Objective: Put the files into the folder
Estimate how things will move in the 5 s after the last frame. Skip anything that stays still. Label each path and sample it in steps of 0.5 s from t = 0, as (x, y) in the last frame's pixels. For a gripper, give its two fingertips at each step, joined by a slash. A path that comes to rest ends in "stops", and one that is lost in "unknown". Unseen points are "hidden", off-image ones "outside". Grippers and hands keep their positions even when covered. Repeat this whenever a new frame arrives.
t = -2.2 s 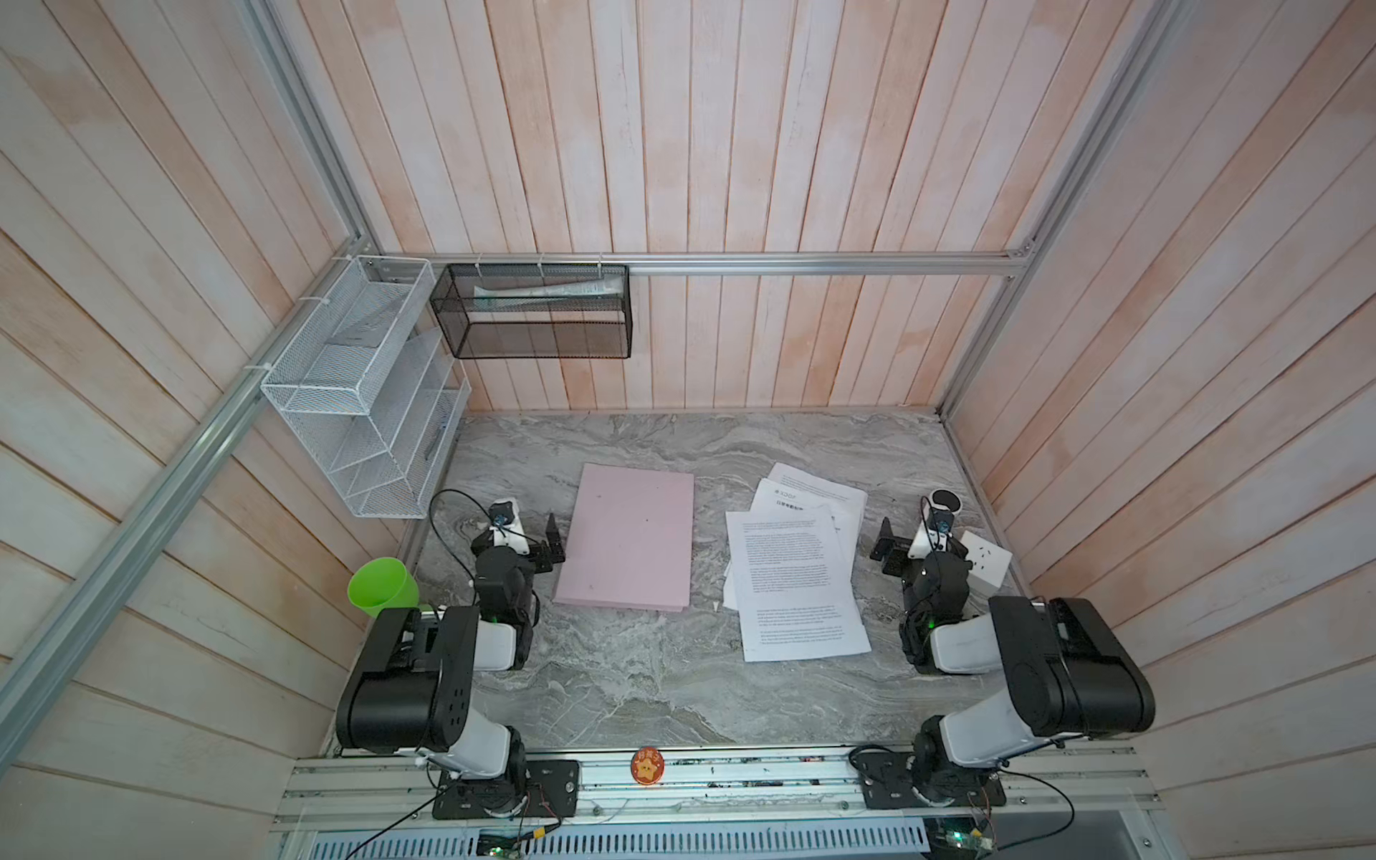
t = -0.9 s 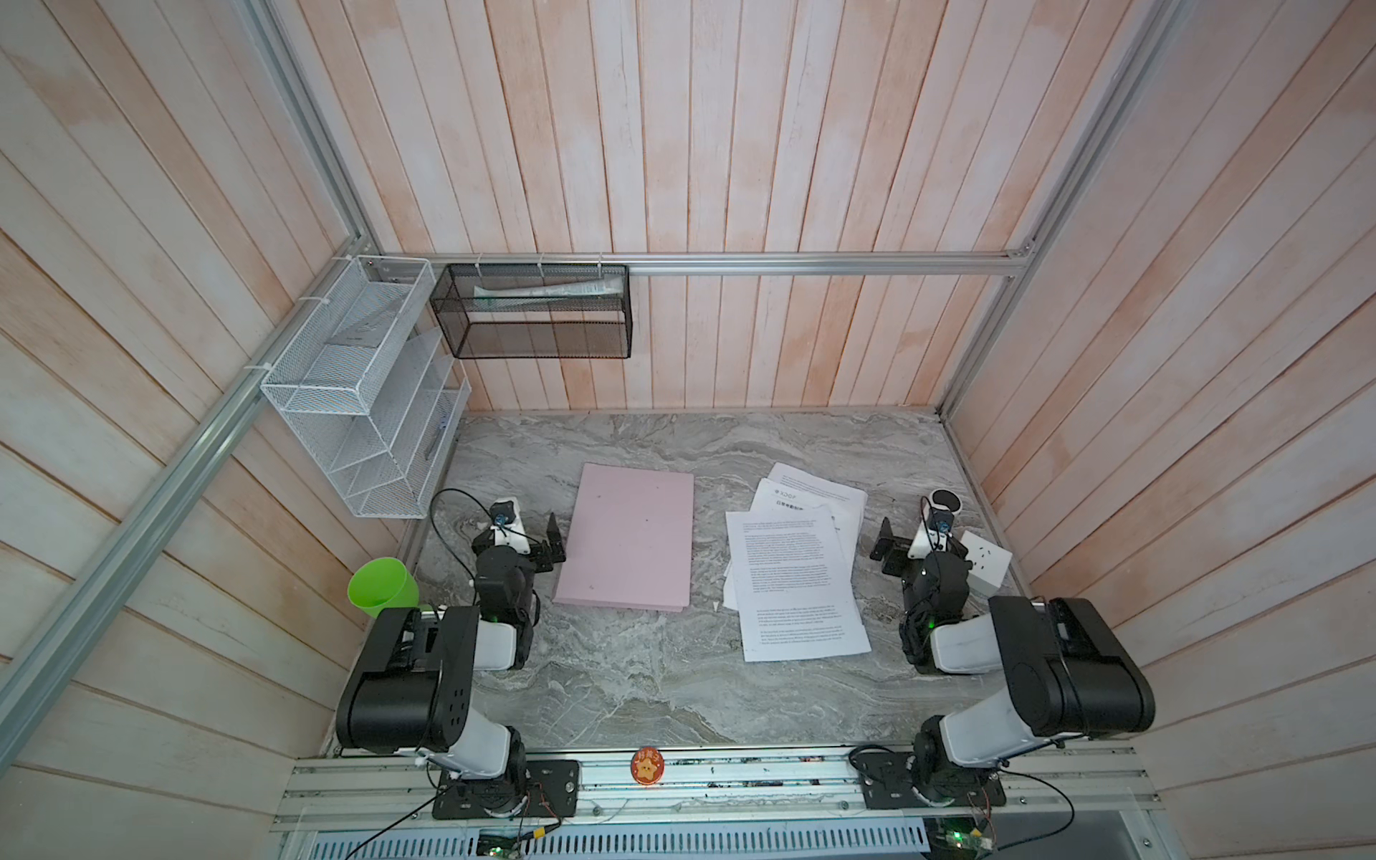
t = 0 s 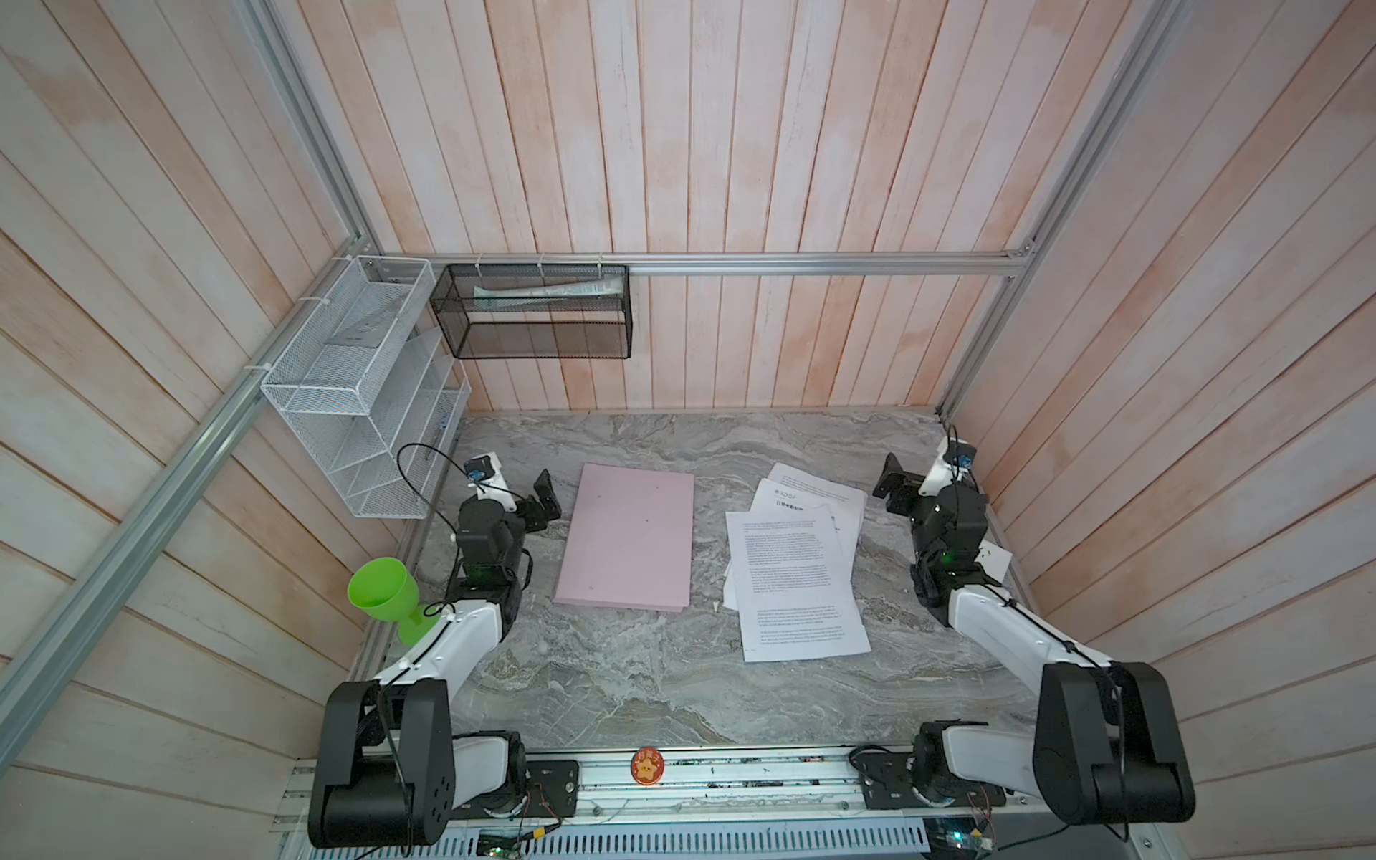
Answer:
pink folder: (628, 537) (628, 537) (628, 537) (628, 537) (642, 534) (657, 530) stops
robot's left gripper: (495, 486)/(546, 473) (553, 545)/(595, 525) (556, 562)/(598, 540) (554, 553)/(596, 533) (565, 549)/(605, 530) (597, 552)/(638, 538) (601, 549)/(643, 538) (617, 539)/(662, 535) (631, 540)/(684, 554) (659, 558)/(709, 592) (670, 560)/(703, 583)
robot's right gripper: (891, 456)/(944, 469) (782, 479)/(816, 485) (712, 513)/(733, 517) (685, 521)/(700, 528) (675, 532)/(690, 540) (680, 536)/(695, 543) (678, 524)/(691, 529) stops

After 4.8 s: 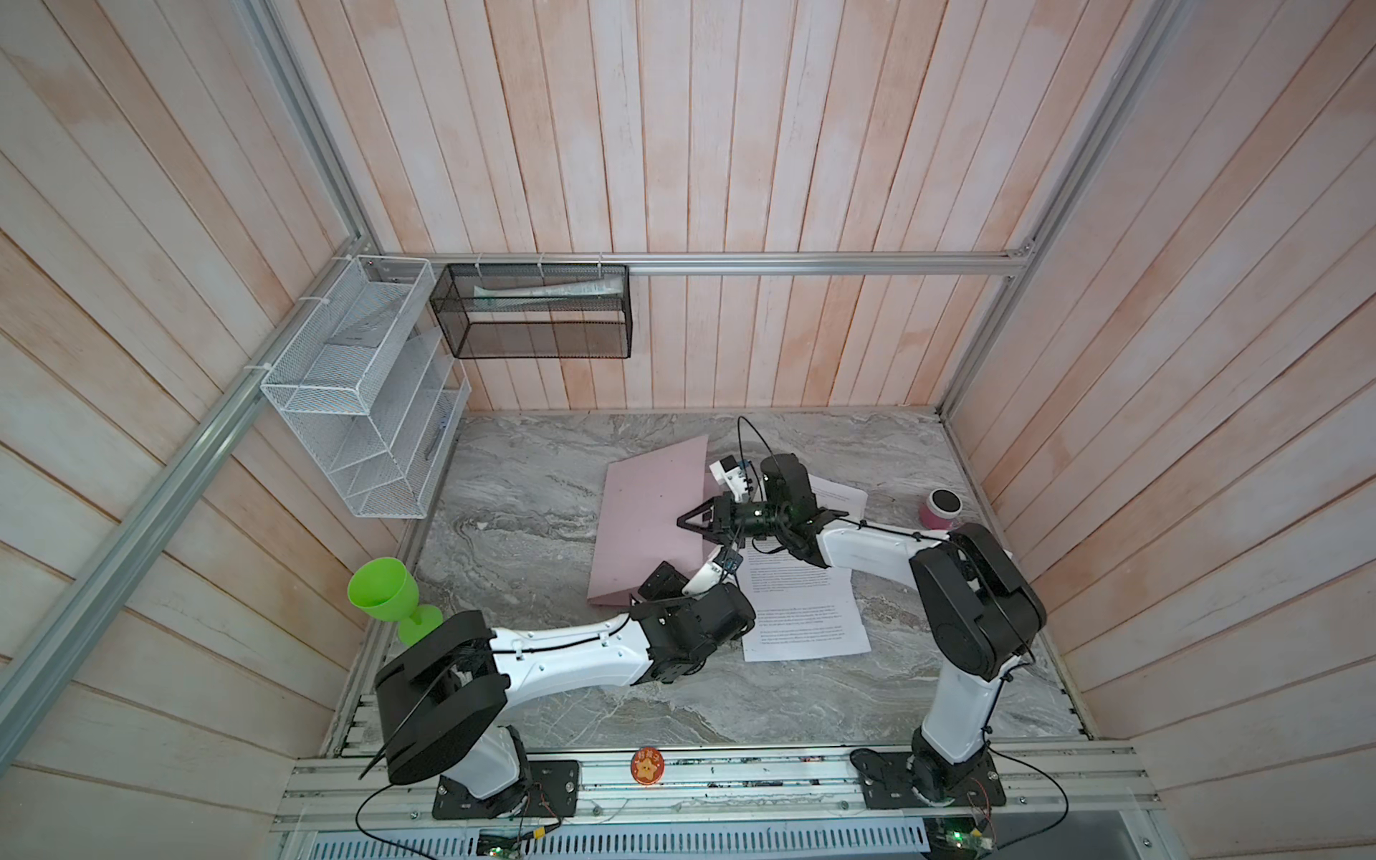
pink folder: (656, 529) (658, 525) (671, 529) (676, 538) (664, 546) (658, 551) (652, 554) stops
white sheet with dense text: (793, 583) (793, 583) (805, 586) (824, 580) (833, 580) (845, 576) stops
stack of white papers with bold headings: (795, 540) (795, 540) (801, 540) (813, 537) (822, 535) stops
robot's left gripper: (665, 565)/(706, 595) (676, 555)/(686, 561) (679, 552)/(679, 552) (642, 539)/(642, 539) (612, 574)/(612, 574) (563, 613)/(598, 596) (563, 567)/(604, 551) (593, 546)/(630, 531) (557, 575)/(590, 554) (552, 605)/(581, 581) (554, 607)/(583, 583)
robot's right gripper: (678, 522)/(681, 526) (687, 523)/(691, 527) (693, 510)/(697, 516) (700, 502)/(704, 508) (647, 517)/(654, 520) (595, 527)/(604, 526) (593, 547)/(603, 546) (649, 563)/(658, 564) (694, 571)/(701, 573) (699, 573)/(705, 576) (705, 581)/(711, 584)

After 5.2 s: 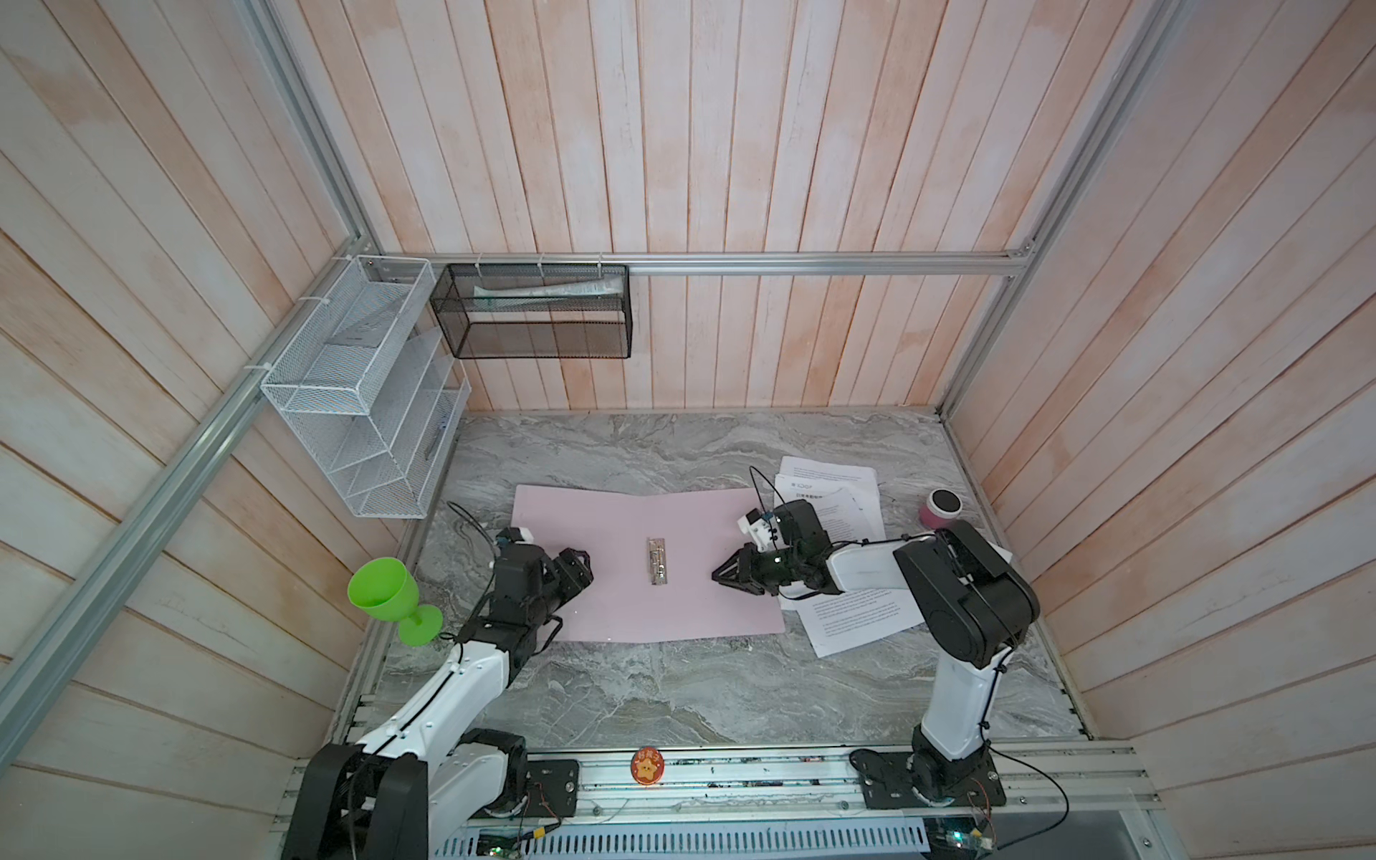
white sheet with dense text: (845, 576) (845, 576) (845, 576) (844, 576) (839, 574) (831, 572) (833, 564) (842, 546) (851, 527) (823, 493) (741, 453)
robot's left gripper: (556, 579)/(586, 556) (628, 514)/(662, 503) (750, 519)/(783, 519) (784, 539)/(815, 541) (784, 552)/(813, 554) (785, 553)/(813, 555) (784, 554)/(811, 555) (782, 552)/(808, 552) (779, 515)/(803, 511) (709, 489)/(733, 481) (602, 509)/(627, 496)
robot's right gripper: (713, 576)/(718, 579) (786, 513)/(796, 520) (885, 527)/(910, 545) (887, 571)/(911, 590) (882, 572)/(899, 590) (870, 568)/(881, 584) (869, 581)/(877, 593) (863, 576)/(863, 576) (868, 535)/(868, 535) (872, 458)/(872, 458) (739, 420)/(739, 420)

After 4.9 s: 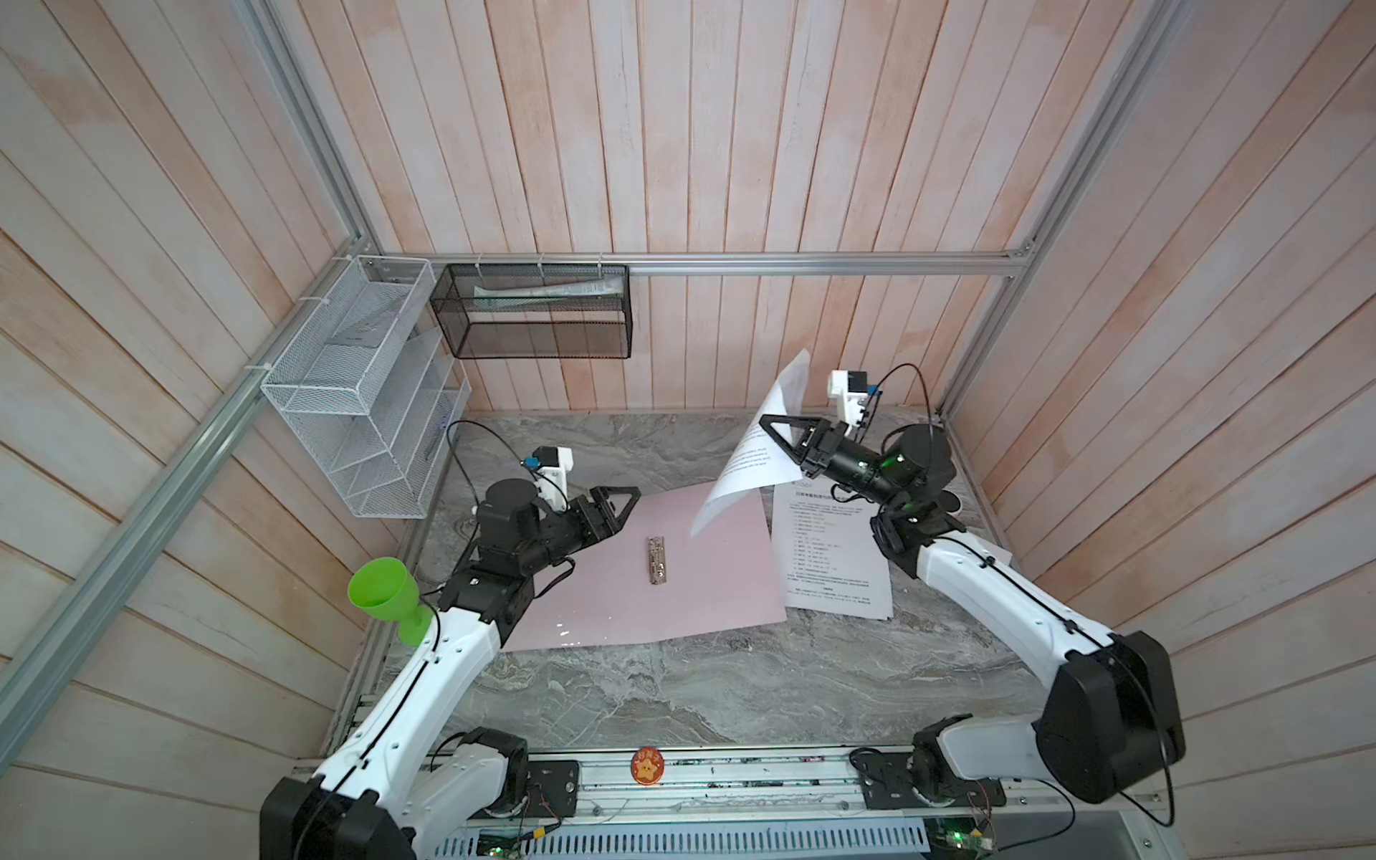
white sheet with dense text: (757, 447) (679, 475) (662, 524) (655, 536) (642, 539) (627, 541) (612, 545) (603, 548) (596, 549) (591, 549) (585, 547)
robot's left gripper: (615, 505)/(639, 493) (575, 534)/(600, 517) (573, 563)/(598, 544) (570, 568)/(595, 549) (569, 577)/(595, 557) (567, 581)/(592, 561) (566, 582)/(591, 562) (565, 590)/(590, 570) stops
robot's right gripper: (763, 418)/(763, 418) (713, 472)/(713, 472) (690, 536)/(690, 536) (686, 549)/(686, 549) (681, 560)/(682, 560) (661, 558)/(661, 558) (647, 562)/(647, 562) (638, 569)/(638, 569) (630, 570)/(630, 570) (618, 573)/(618, 573) (616, 574)/(616, 574)

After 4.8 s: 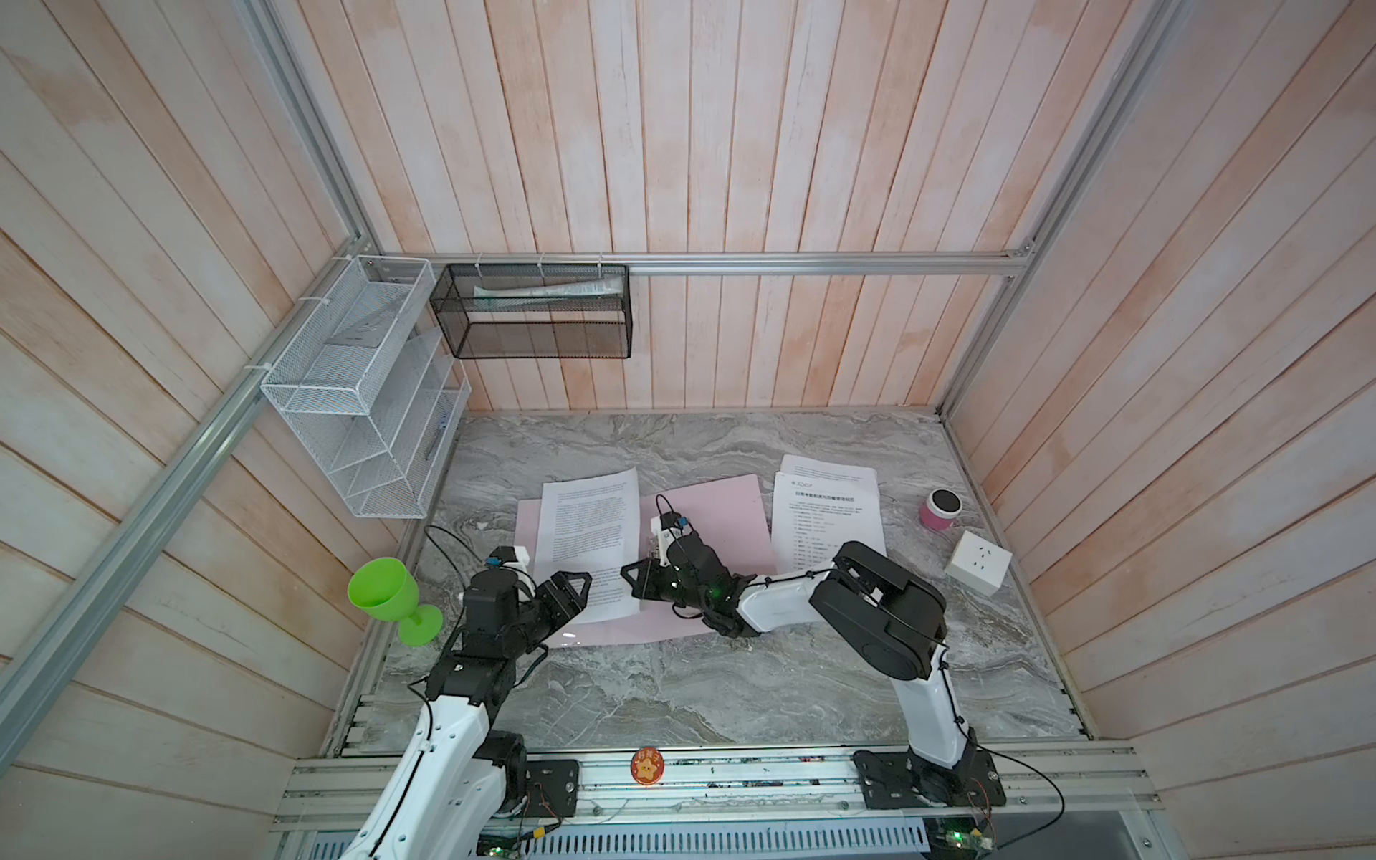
robot's right gripper: (621, 571)/(621, 571) (610, 576)/(610, 576) (611, 577)/(611, 577) (606, 585)/(606, 585) (614, 594)/(614, 594) (625, 590)/(625, 590) (632, 584)/(632, 583) (633, 582)/(633, 582) (625, 592)/(625, 592) (623, 591)/(623, 591) (615, 605)/(615, 605)

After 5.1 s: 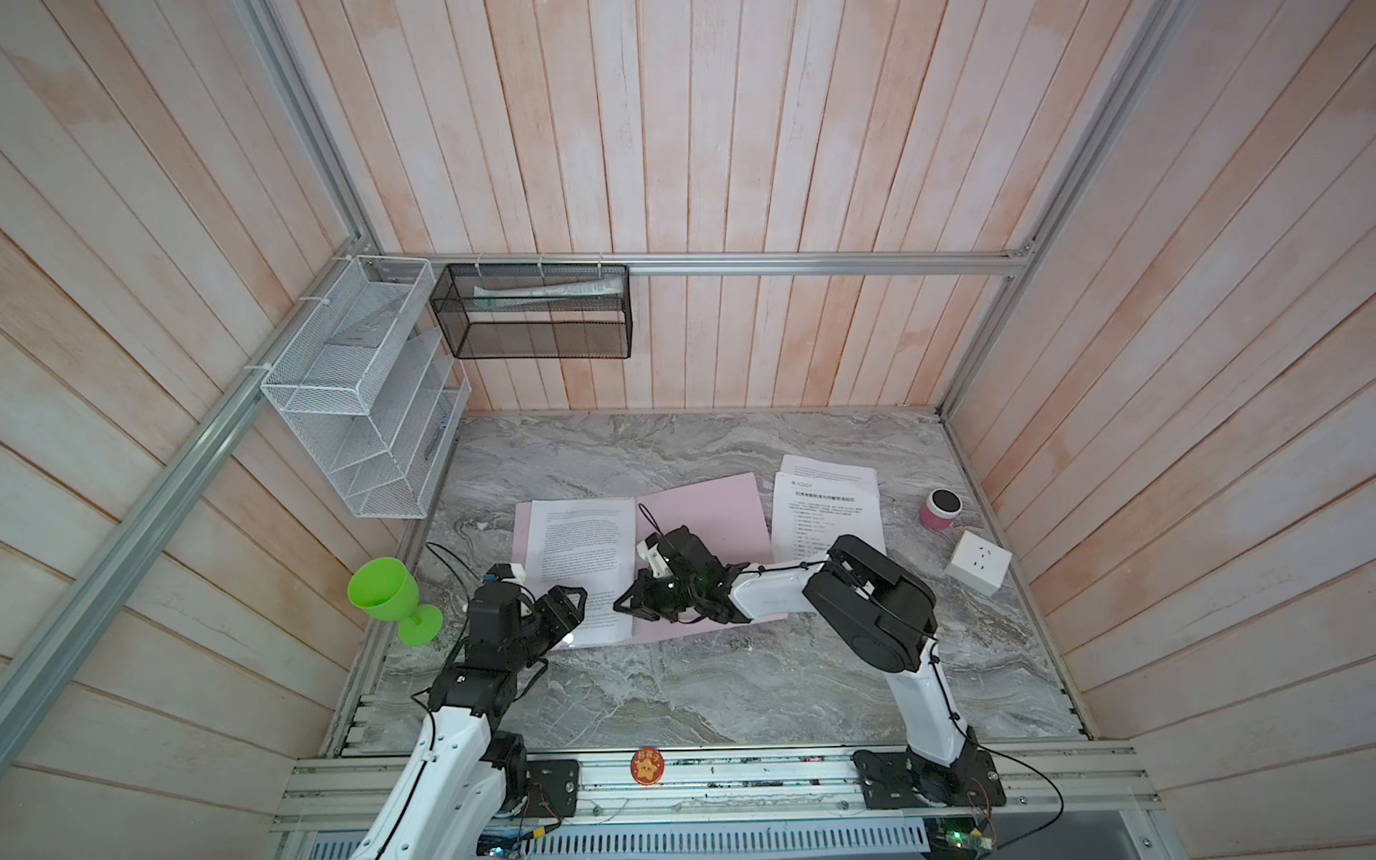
robot's left gripper: (559, 615)/(584, 593) (559, 619)/(584, 596) (559, 623)/(584, 600) (559, 609)/(585, 587) (561, 607)/(587, 586) (561, 607)/(587, 587) (566, 615)/(592, 596) (579, 601)/(620, 592) (583, 610)/(625, 608) (582, 621)/(623, 621) (577, 625)/(619, 625)
robot's right gripper: (614, 606)/(614, 606) (600, 602)/(600, 602) (596, 605)/(596, 605) (605, 589)/(625, 593) (624, 612)/(635, 614) (616, 623)/(625, 625) (628, 626)/(637, 627) (674, 597)/(685, 597) (699, 600)/(710, 600) stops

